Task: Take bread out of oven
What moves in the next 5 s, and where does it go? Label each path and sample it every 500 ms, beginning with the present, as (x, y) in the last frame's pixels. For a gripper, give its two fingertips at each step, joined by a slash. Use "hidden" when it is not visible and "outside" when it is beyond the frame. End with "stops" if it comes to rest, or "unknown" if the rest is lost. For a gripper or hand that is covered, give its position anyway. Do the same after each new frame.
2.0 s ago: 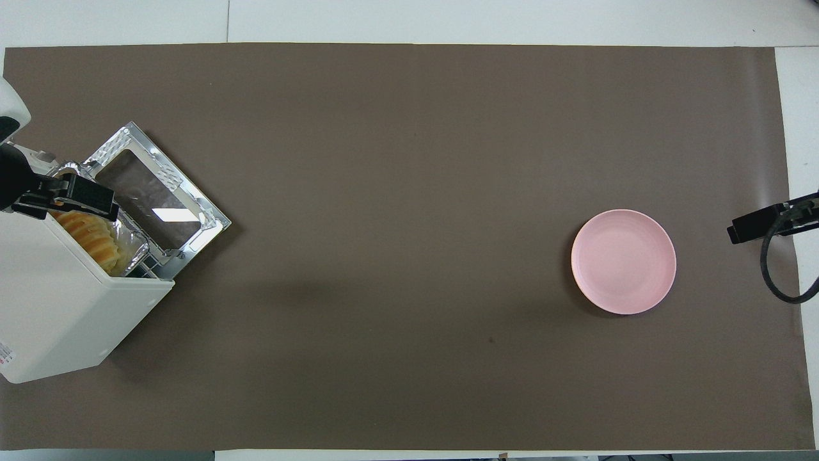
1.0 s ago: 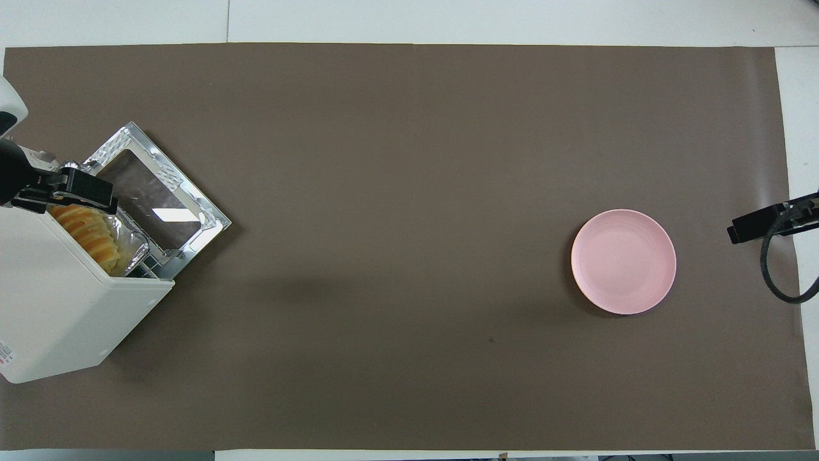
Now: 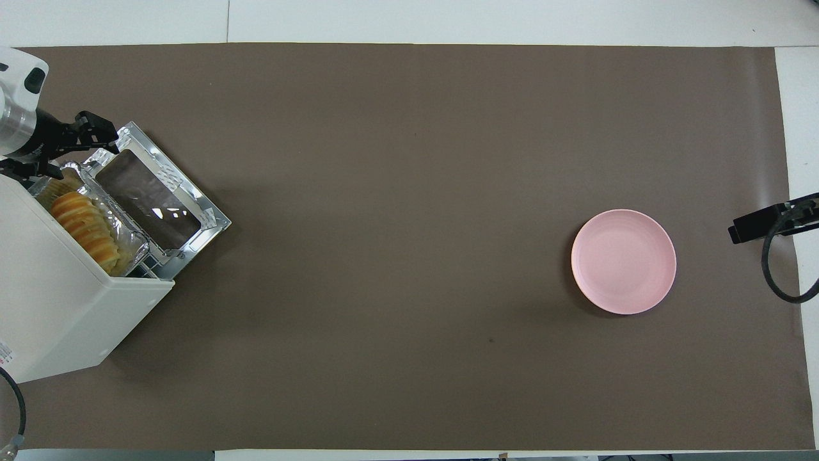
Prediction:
aluminium foil tray: (88, 229) (88, 229) (98, 224) (100, 222) (128, 210) (282, 191) (341, 214) (356, 226) stops
golden ridged bread loaf: (84, 232) (84, 232) (95, 228) (96, 226) (123, 215) (279, 191) (341, 213) (355, 224) stops
robot's left gripper: (108, 146)/(56, 170) (131, 160)/(84, 188) (156, 183)/(118, 207) (140, 201)/(130, 207) (163, 178)/(162, 178) (324, 191)/(323, 191) (380, 224)/(380, 224) (393, 228)/(377, 228) (254, 168)/(196, 186) (95, 221)/(25, 235) (86, 248)/(14, 260)
robot's right gripper: (804, 220)/(736, 234) (805, 220)/(737, 234) (805, 220)/(737, 234) (805, 220)/(737, 234) (805, 220)/(737, 234) (805, 220)/(737, 234) (804, 219)/(736, 234) (801, 219)/(733, 235) (787, 218)/(720, 235) (624, 207)/(562, 215) (456, 227)/(405, 222)

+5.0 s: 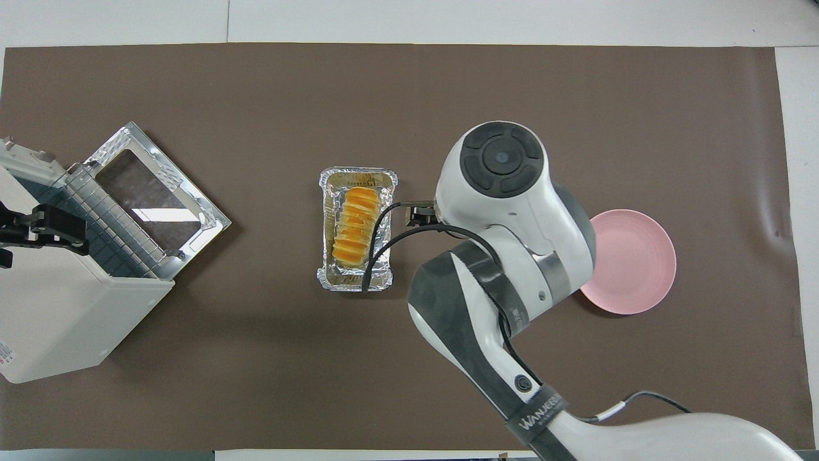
aluminium foil tray: (357, 229) (357, 229) (357, 229) (363, 229) (393, 210) (496, 155) (570, 137) (581, 134) stops
golden ridged bread loaf: (356, 227) (356, 227) (356, 227) (359, 227) (388, 208) (490, 154) (561, 137) (572, 135) stops
robot's left gripper: (87, 248)/(15, 260) (104, 243)/(35, 253) (96, 242)/(25, 253) (92, 242)/(20, 253) stops
robot's right gripper: (452, 227)/(401, 221) (424, 216)/(378, 209) (419, 221)/(379, 217) (403, 220)/(393, 219) (419, 201)/(419, 201) (527, 141)/(526, 141) (604, 122)/(603, 122) (613, 117)/(613, 117) (619, 118)/(602, 120) (627, 119)/(581, 129) (606, 127)/(562, 136)

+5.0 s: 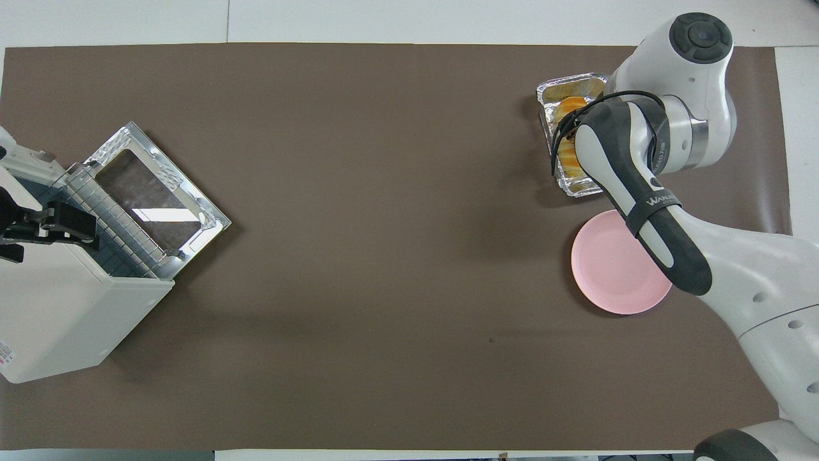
golden ridged bread loaf: (575, 136) (574, 136) (581, 134) (595, 129) (610, 137) (617, 213) (615, 250) stops
robot's right gripper: (605, 127)/(561, 136) (593, 135)/(550, 143) (584, 137)/(569, 139) (595, 131)/(585, 133) (618, 154)/(607, 155) (616, 229)/(606, 231) (614, 252)/(605, 254) (618, 253)/(600, 256) (639, 249)/(592, 256) (695, 206)/(640, 221) (784, 219)/(716, 238)

